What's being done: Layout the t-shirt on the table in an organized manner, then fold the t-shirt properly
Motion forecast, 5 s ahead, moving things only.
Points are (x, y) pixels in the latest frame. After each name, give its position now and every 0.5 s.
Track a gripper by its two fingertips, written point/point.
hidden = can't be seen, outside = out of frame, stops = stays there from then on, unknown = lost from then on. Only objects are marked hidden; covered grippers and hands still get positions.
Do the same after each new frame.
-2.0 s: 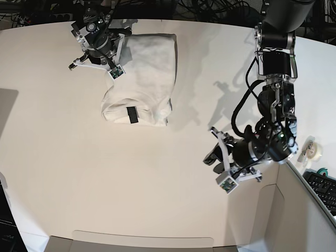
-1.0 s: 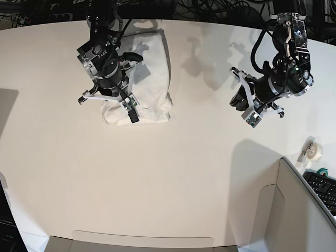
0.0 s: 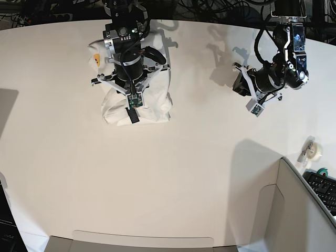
white t-shirt: (134, 78) (134, 78) (134, 78) (133, 78) (131, 80) (100, 85) (61, 91) (14, 93) (3, 90) (8, 88) (8, 88)
robot's left gripper: (237, 92)/(233, 90) (237, 88)/(233, 86) (235, 84)/(232, 82) (235, 84)/(232, 82) (234, 81)/(231, 79) (234, 81)/(230, 79) (233, 81)/(230, 79) (223, 78)/(219, 76) (222, 77)/(219, 75) (221, 76)/(218, 74) (218, 75)/(215, 73)
robot's right gripper: (133, 95)/(133, 95) (129, 78)/(129, 78) (115, 93)/(114, 93) (79, 95)/(79, 95) (75, 98)/(75, 98) (48, 99)/(47, 99) (27, 102)/(26, 102) outside (9, 88)/(9, 88) (44, 82)/(44, 82) (44, 100)/(43, 100)

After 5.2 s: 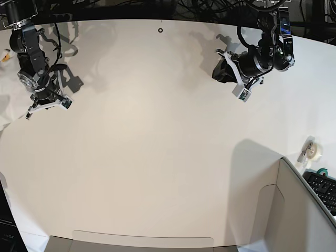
white t-shirt: (8, 88) (8, 88) (8, 88) (8, 88) (12, 92) (14, 97) (11, 93) (6, 86) stops
robot's left gripper: (218, 74)/(215, 72) (219, 68)/(216, 66) (239, 53)/(235, 51) (234, 32)/(230, 29) (208, 36)/(206, 35) (198, 75)/(195, 75) (218, 65)/(214, 64) (208, 53)/(204, 53) (242, 22)/(239, 22) outside outside
robot's right gripper: (40, 113)/(40, 113) (57, 103)/(57, 103) (72, 34)/(72, 34) (78, 3)/(78, 3) outside (125, 6)/(125, 6) (80, 6)/(80, 6) (85, 8)/(85, 8) (82, 14)/(82, 14) (85, 19)/(85, 19) (88, 22)/(88, 22)

